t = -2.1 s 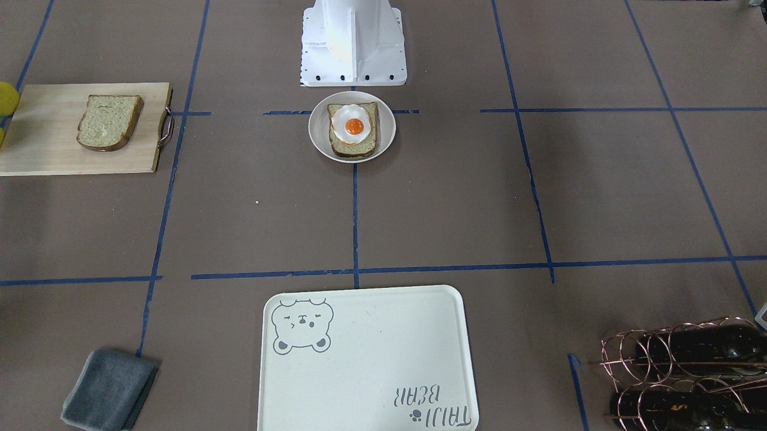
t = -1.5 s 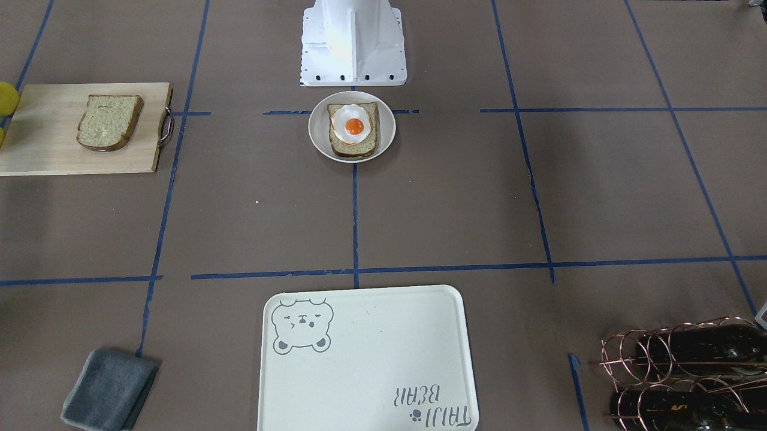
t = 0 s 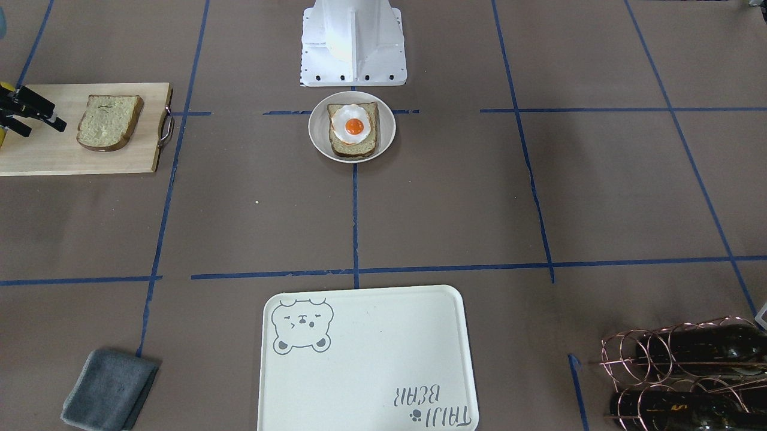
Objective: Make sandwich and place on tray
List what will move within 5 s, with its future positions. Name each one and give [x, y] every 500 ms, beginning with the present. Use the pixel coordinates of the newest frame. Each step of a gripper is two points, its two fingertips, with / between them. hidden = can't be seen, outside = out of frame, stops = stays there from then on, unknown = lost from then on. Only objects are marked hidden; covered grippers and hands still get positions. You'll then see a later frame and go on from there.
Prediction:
plain bread slice: [109, 122] [109, 122] [109, 122] [109, 122] [109, 122] [109, 122] [115, 121] [120, 119] [141, 118] [218, 117] [344, 125]
robot's right gripper: [63, 129]/[30, 134] [92, 128]/[62, 130] [104, 126]/[80, 127] [103, 124]/[80, 125] [98, 121]/[74, 121] [96, 121]/[75, 121] [93, 124]/[80, 124] [91, 124]/[88, 124] [110, 114]/[107, 114] [218, 119]/[216, 120] [322, 127]/[320, 128]

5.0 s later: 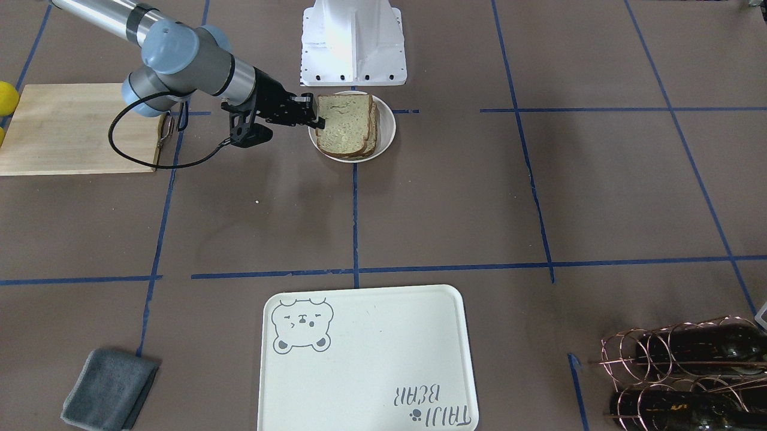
robot's left gripper: outside outside outside outside [721, 179]/[684, 161] [622, 169]/[586, 158] [507, 149]/[474, 147] [436, 122]/[413, 123] [412, 114]/[393, 115] [403, 119]/[384, 120] [393, 122]/[386, 122]
robot's right gripper: [321, 127]/[318, 128] [332, 128]/[330, 128] [334, 127]/[331, 127] [343, 120]/[327, 124] [301, 107]/[270, 116] [209, 125]/[180, 127] [119, 141]/[88, 145] [73, 136]/[39, 143] stops

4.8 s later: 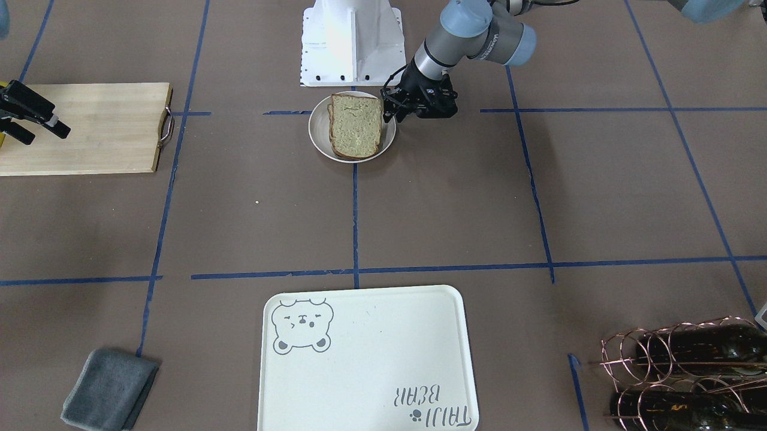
plain bread slice: [356, 127] [356, 127] [354, 128] [350, 133] [344, 149] [343, 186] [352, 273] [360, 335] [365, 352] [370, 369] [370, 371]
round white plate: [352, 127] [351, 127] [350, 128] [347, 133] [340, 149] [338, 185] [347, 270] [354, 330] [360, 346] [365, 362] [366, 364]
bread slice with egg topping: [354, 129] [354, 129] [352, 130] [348, 134] [341, 150] [338, 186] [345, 267] [352, 325] [356, 341] [361, 356] [362, 358]
robot's left gripper: [398, 121]/[383, 122] [391, 124]/[389, 124] [392, 124]/[388, 124] [386, 120]/[384, 120] [381, 126]/[379, 126] [373, 159]/[371, 159] [362, 231]/[360, 232] [390, 296]/[389, 297] [399, 316]/[398, 317] [399, 316]/[392, 324] [420, 305]/[407, 314]

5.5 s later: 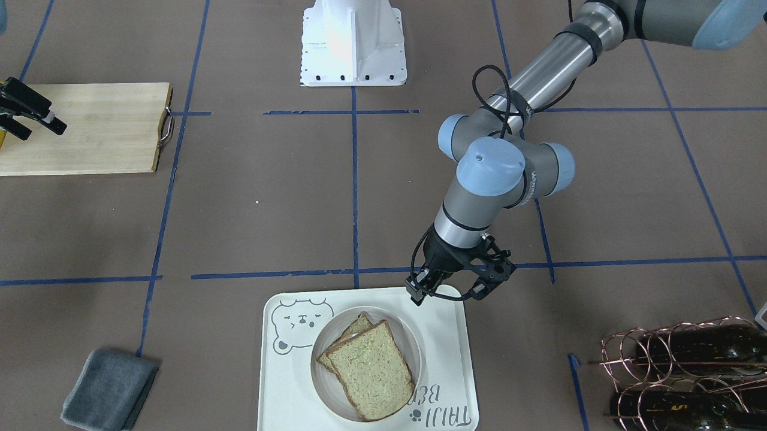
robot's left gripper: [470, 249]/[457, 253] [576, 207]/[560, 206] [714, 174]/[692, 169] outside outside outside outside outside outside outside outside
robot's right gripper: [61, 132]/[27, 138] [9, 137]/outside outside outside outside outside outside outside outside stops

